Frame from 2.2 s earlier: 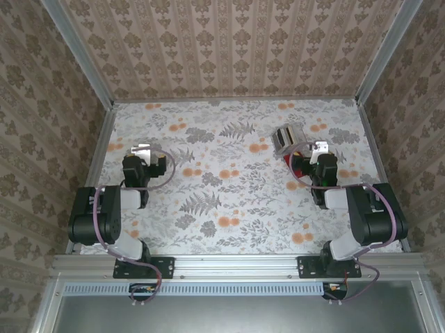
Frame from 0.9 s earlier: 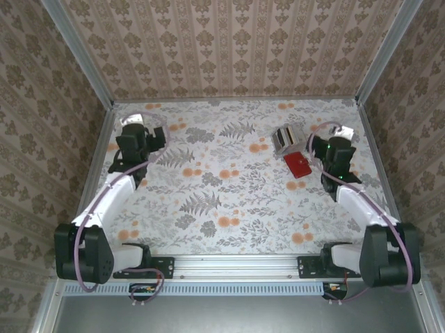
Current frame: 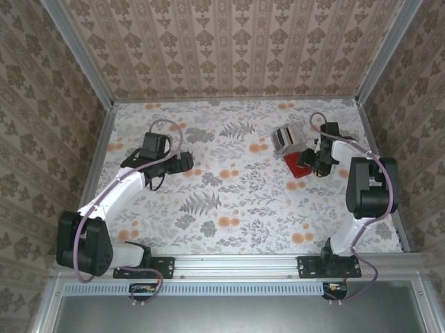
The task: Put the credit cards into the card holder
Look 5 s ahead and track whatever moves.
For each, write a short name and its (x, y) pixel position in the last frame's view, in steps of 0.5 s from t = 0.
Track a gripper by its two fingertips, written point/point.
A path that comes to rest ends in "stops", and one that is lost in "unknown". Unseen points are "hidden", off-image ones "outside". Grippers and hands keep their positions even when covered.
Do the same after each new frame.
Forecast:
red card holder wallet: (298, 164) (273, 175) (243, 187) (243, 187) (242, 187) (241, 185) (241, 181) (242, 180) (241, 183) (237, 186) (233, 187)
robot's left gripper: (165, 166)/(188, 161) (173, 170)/(195, 167) (192, 175)/(212, 172) (217, 178)/(229, 176) (231, 184)/(239, 183) (236, 184)/(236, 184) (237, 179)/(237, 179) (239, 177)/(239, 177) (235, 180)/(235, 180) (226, 186)/(238, 180) (223, 184)/(234, 177)
robot's right gripper: (300, 166)/(313, 171) (292, 175)/(293, 175) (251, 191)/(251, 191) (251, 191)/(256, 194) (249, 194)/(252, 195) (247, 192)/(252, 194) (246, 183)/(253, 183) (244, 178)/(250, 178) (254, 179)/(254, 179) (248, 177)/(248, 177) (237, 175)/(238, 175)

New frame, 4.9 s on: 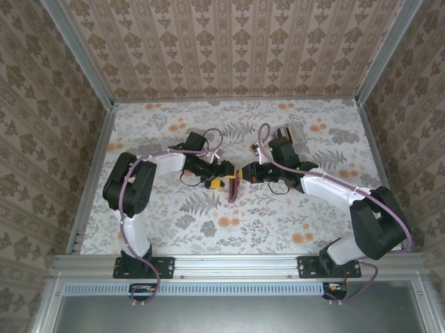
robot's left gripper: (224, 185)/(236, 177) (222, 183)/(227, 180) (219, 183)/(219, 183) (215, 190)/(216, 189) (215, 190)/(215, 189) (216, 189)/(216, 189) (220, 182)/(220, 182) (223, 180)/(223, 180) (226, 182)/(227, 182) (225, 181)/(225, 181) (223, 188)/(224, 188)
robot's right gripper: (240, 174)/(240, 174) (236, 174)/(236, 175) (246, 182)/(254, 182) (248, 191)/(255, 192) (240, 191)/(247, 193) (239, 191)/(245, 193) (229, 190)/(239, 194) (226, 188)/(237, 191) (226, 186)/(236, 190) (233, 187)/(238, 189) (232, 185)/(238, 188)

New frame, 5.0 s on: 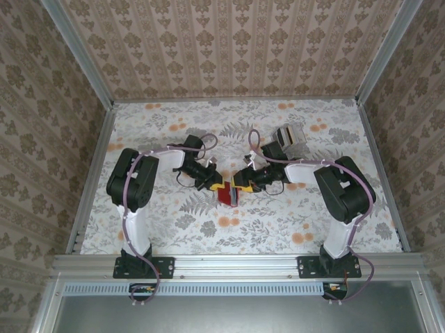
red card holder wallet: (228, 192) (227, 190) (226, 184) (227, 183) (227, 184) (227, 185) (228, 184) (231, 185) stops
robot's left gripper: (223, 188)/(224, 188) (222, 186)/(222, 186) (224, 177)/(224, 176) (225, 175)/(225, 175) (225, 177)/(225, 176) (224, 180)/(225, 179) (225, 179)/(225, 178) (224, 179)/(225, 179) (220, 176)/(223, 172) (222, 173)/(225, 170) (226, 174)/(226, 174)

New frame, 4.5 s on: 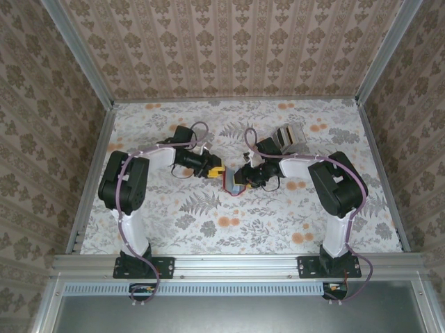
red card holder wallet: (234, 182) (233, 182) (231, 182) (229, 182) (228, 183) (228, 182) (227, 181) stops
robot's left gripper: (222, 173)/(225, 170) (226, 174)/(226, 174) (226, 175)/(226, 175) (226, 173)/(226, 173) (215, 182)/(223, 175) (220, 180)/(220, 180) (221, 179)/(221, 179) (223, 174)/(223, 174) (222, 175)/(223, 174) (219, 180)/(224, 174) (220, 182)/(221, 181)
robot's right gripper: (234, 183)/(239, 185) (230, 183)/(239, 186) (228, 182)/(237, 186) (227, 184)/(235, 187) (230, 186)/(235, 188) (227, 184)/(236, 188) (223, 182)/(233, 187) (223, 183)/(233, 188) (225, 186)/(232, 189) stops

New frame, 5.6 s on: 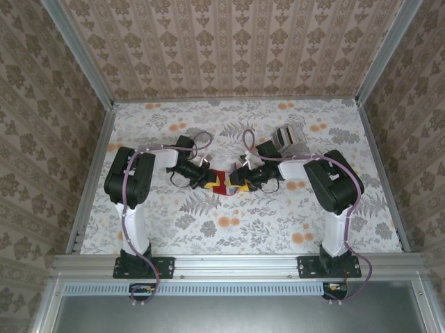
robot's left gripper: (218, 186)/(218, 185) (213, 183)/(219, 177) (195, 162)/(203, 152) (221, 167)/(226, 162) (225, 174)/(230, 170) (224, 175)/(230, 170) (223, 178)/(228, 174) (223, 178)/(228, 174) (223, 178)/(228, 174) (223, 178)/(229, 174) (220, 178)/(229, 170)
robot's right gripper: (228, 184)/(235, 188) (231, 185)/(237, 188) (232, 188)/(239, 190) (229, 188)/(237, 190) (229, 188)/(236, 189) (228, 187)/(237, 189) (234, 181)/(243, 183) (238, 182)/(246, 184) (239, 184)/(246, 185) (236, 185)/(246, 187) (234, 185)/(245, 187)

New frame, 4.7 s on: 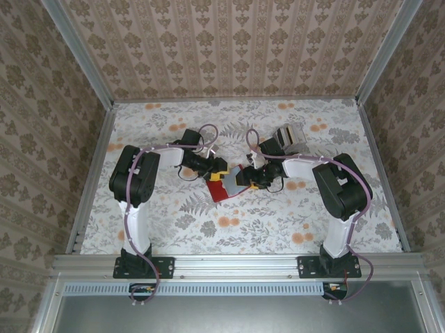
robot's left gripper: (223, 178)/(229, 173) (217, 177)/(227, 168) (212, 176)/(222, 168) (202, 178)/(213, 169) (195, 185)/(207, 177) (192, 187)/(205, 180) (199, 187)/(213, 181) (204, 188)/(217, 182) (206, 187)/(216, 182) stops
robot's right gripper: (236, 185)/(246, 187) (233, 185)/(244, 187) (229, 187)/(241, 188) (232, 192)/(249, 190) (236, 188)/(254, 186) (269, 142)/(285, 144) (282, 131)/(297, 133) (281, 130)/(297, 131) (281, 138)/(296, 138) (281, 141)/(292, 142) (280, 142)/(291, 143)

